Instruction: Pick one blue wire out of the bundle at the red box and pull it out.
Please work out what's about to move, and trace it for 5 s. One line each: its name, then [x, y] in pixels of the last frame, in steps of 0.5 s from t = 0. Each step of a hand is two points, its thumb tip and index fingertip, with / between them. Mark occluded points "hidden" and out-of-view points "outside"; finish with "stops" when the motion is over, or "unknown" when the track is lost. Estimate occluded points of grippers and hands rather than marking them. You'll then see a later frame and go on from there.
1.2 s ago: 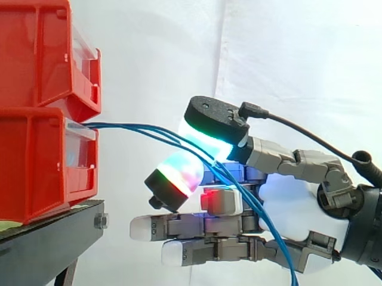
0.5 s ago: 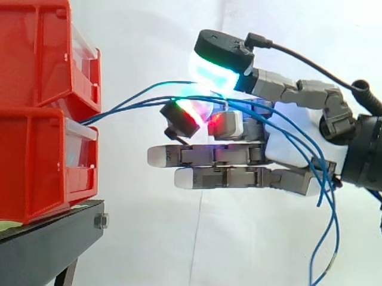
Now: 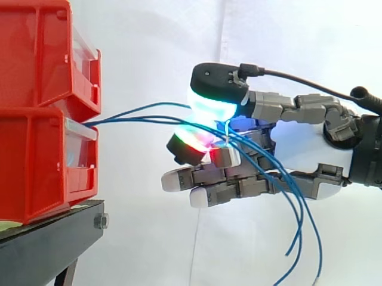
single blue wire: [242, 136] [240, 135] [240, 135] [235, 140] [234, 142] [235, 142] [234, 140] [235, 137] [237, 134] stops
tied blue wire bundle: [227, 137] [183, 176] [179, 178] [177, 178] stops
robot's hand: [227, 144] [223, 146] [223, 145] [221, 146] [220, 150] [220, 149] [221, 149] [221, 147] [227, 138] [229, 143] [229, 147]

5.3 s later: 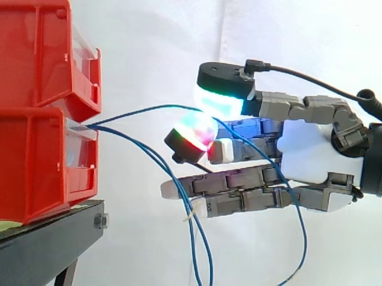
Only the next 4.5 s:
single blue wire: [236, 135] [237, 143] [239, 163] [240, 166] [241, 170] stops
five-fingered robot hand: [215, 110]/[201, 123] [215, 118]/[203, 133] [217, 139]/[205, 155] [218, 142]/[206, 158] [218, 145]/[206, 161] stops

